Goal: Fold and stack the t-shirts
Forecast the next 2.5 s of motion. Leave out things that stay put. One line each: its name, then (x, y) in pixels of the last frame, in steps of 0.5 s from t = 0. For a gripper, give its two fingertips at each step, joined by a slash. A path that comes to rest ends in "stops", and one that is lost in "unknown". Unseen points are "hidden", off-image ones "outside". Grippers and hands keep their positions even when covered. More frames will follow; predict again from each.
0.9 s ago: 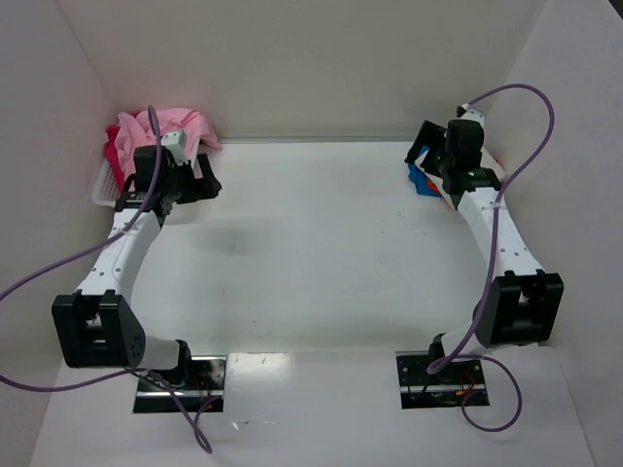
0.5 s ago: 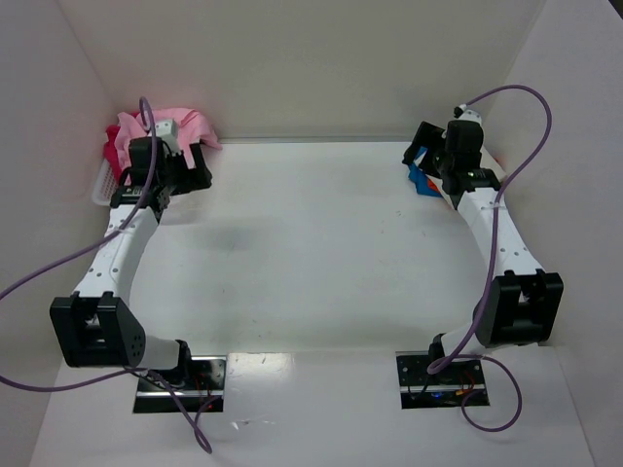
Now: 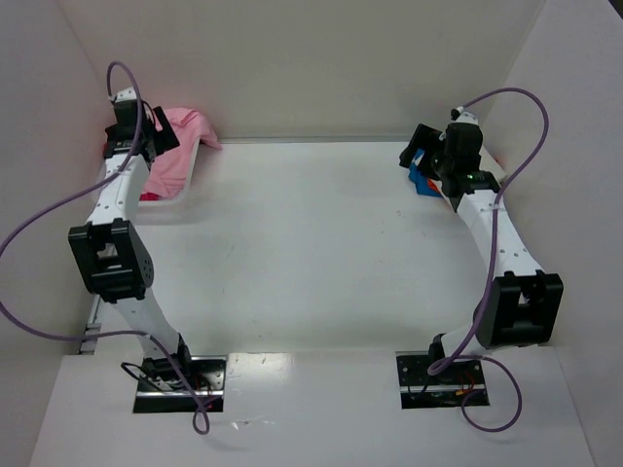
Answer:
pink t-shirt: (164, 146) (164, 146) (164, 146) (164, 145) (171, 114) (259, 163)
robot's left gripper: (141, 153)/(170, 141) (138, 165)/(162, 150) (142, 175)/(161, 160) (152, 167)/(152, 167) (157, 73)/(157, 73) (271, 67)/(271, 67)
robot's right gripper: (402, 155)/(431, 166) (402, 156)/(431, 167) (401, 159)/(429, 170) (400, 159)/(429, 170) (381, 138)/(407, 146) (345, 143)/(369, 145)

